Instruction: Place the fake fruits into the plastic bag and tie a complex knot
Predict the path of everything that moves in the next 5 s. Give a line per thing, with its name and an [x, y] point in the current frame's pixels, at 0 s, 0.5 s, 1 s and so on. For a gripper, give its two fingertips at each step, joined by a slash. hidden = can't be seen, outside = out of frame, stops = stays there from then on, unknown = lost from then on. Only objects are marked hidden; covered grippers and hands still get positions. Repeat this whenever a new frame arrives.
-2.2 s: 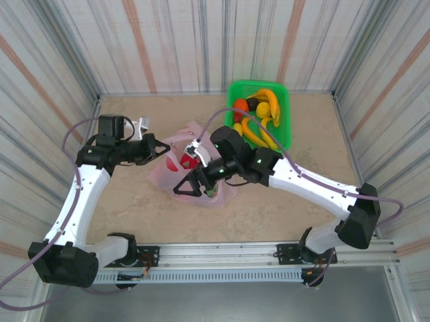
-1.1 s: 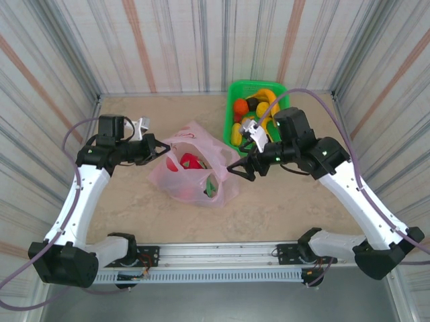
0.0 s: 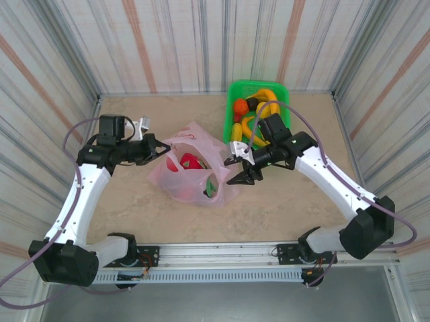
pink plastic bag with fake fruits: [193, 167] [194, 166] [195, 166] [200, 165] [205, 164] [202, 165] [204, 160] [206, 156] [203, 149] [217, 155] [234, 163]
robot's left gripper: [169, 149]/[169, 149] [169, 149]/[169, 148] [158, 145]/[164, 143] [195, 168]/[206, 176] [217, 174]/[234, 187] [220, 173]/[239, 188] [220, 176]/[227, 181] [214, 165]/[214, 165] [167, 134]/[167, 134] [154, 108]/[154, 108] [189, 123]/[190, 123]
robot's right gripper: [228, 183]/[224, 166] [222, 169]/[222, 169] [227, 141]/[227, 141] [236, 128]/[236, 128] [240, 127]/[240, 127] [240, 128]/[240, 128] [241, 128]/[241, 128] [243, 126]/[243, 126] [247, 102]/[247, 102] [274, 84]/[274, 84] [280, 109]/[280, 109]

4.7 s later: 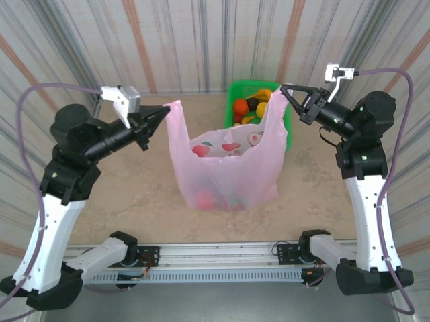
pink plastic bag with fake fruits: [228, 161] [239, 164] [237, 157] [236, 150] [235, 151] [232, 154] stops
robot's left gripper: [168, 108]/[168, 108] [193, 121]/[193, 121] [196, 104]/[196, 104] [194, 109]/[194, 109] [191, 107]/[192, 107] [193, 109]/[193, 109] [195, 113]/[195, 113] [197, 115]/[197, 115] [172, 107]/[180, 119] [194, 120]/[200, 138] [213, 128]/[214, 135]
robot's right gripper: [283, 87]/[283, 87] [282, 114]/[282, 114] [290, 103]/[290, 103] [293, 97]/[293, 97] [295, 101]/[300, 101] [224, 131]/[229, 118] [203, 130]/[211, 114] [198, 125]/[200, 120] [203, 121]/[203, 121] stops

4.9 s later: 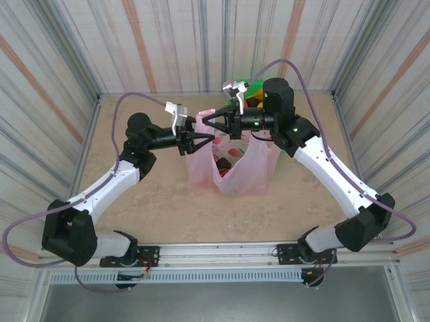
pink plastic bag with fake fruits: [232, 156] [234, 154] [232, 154] [231, 154] [229, 154] [226, 158] [226, 163] stops
robot's left gripper: [212, 126]/[213, 137] [215, 138]/[215, 141] [213, 143]/[213, 143] [212, 142]/[212, 142] [211, 142]/[211, 142] [203, 136]/[204, 139] [184, 133]/[189, 142] [207, 153]/[210, 173] [223, 119]/[225, 138] [232, 120]/[232, 135] [236, 130]/[236, 130]
robot's right gripper: [203, 121]/[203, 121] [212, 113]/[212, 113] [227, 99]/[232, 93] [255, 125]/[270, 107] [240, 137]/[252, 120] [246, 125]/[249, 121] [246, 122]/[246, 122] [245, 122]/[245, 122] [243, 129]/[243, 129] stops

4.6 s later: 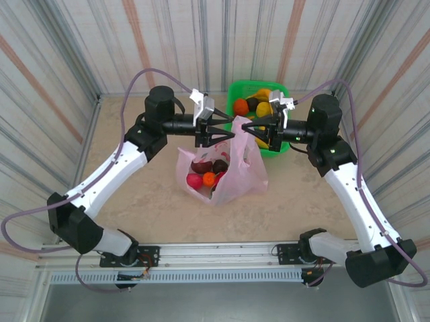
pink plastic bag with fake fruits: [224, 166] [224, 164] [224, 163] [223, 160] [221, 157] [221, 155] [223, 153] stops
robot's left gripper: [233, 121]/[233, 135] [236, 129]/[236, 130] [233, 123]/[233, 123] [233, 118]/[233, 118] [231, 111]/[231, 111] [227, 105]/[227, 107] [170, 95]/[180, 113] [165, 135]/[177, 152] [177, 141]/[185, 160] [186, 141]/[194, 158] [197, 134]/[200, 145]
robot's right gripper: [243, 127]/[243, 127] [246, 127]/[247, 123] [252, 132]/[259, 111] [230, 137]/[233, 115] [226, 143]/[228, 133] [228, 141]/[228, 141] [240, 135]/[240, 135] stops

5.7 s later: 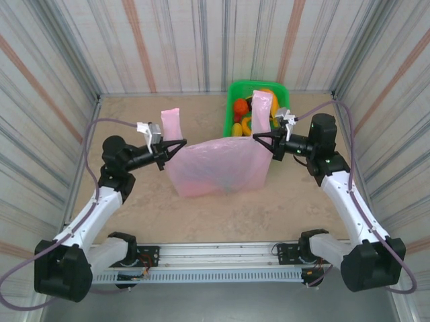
pink plastic bag with fake fruits: [220, 157] [222, 161] [223, 165] [223, 169] stops
robot's left gripper: [186, 141]/[186, 141] [192, 149]/[192, 149] [205, 162]/[205, 162] [218, 166]/[218, 167] [218, 167]/[218, 167] [218, 166]/[218, 166] [218, 166]/[218, 166] [217, 166]/[217, 166] [214, 161]/[214, 161] [202, 143]/[204, 155] [194, 116]/[201, 125]
robot's right gripper: [254, 136]/[254, 136] [255, 140]/[255, 140] [242, 148]/[242, 148] [231, 155]/[231, 155] [229, 161]/[230, 159] [231, 166]/[231, 155] [228, 162]/[228, 148] [227, 154]/[227, 154] stops

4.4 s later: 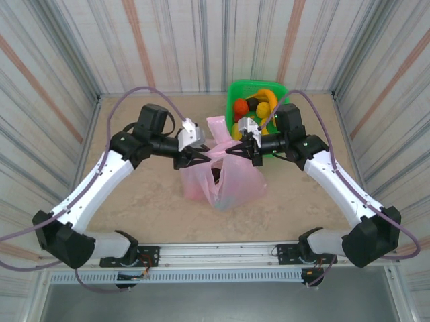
robot's left gripper: [208, 151]/[209, 160] [192, 119]/[198, 131] [210, 114]/[216, 122] [227, 118]/[227, 132] [225, 129]/[224, 150] [224, 139]/[225, 158] [224, 148]/[225, 157] [224, 154]/[224, 155] stops
robot's right gripper: [227, 151]/[227, 151] [227, 151]/[227, 151] [227, 151]/[227, 151] [227, 152]/[227, 152] [229, 151]/[229, 151] [230, 149]/[230, 149] [229, 148]/[229, 148] [231, 150]/[231, 148] [238, 161]/[242, 140] [230, 166]/[232, 143] [227, 160]/[228, 150]

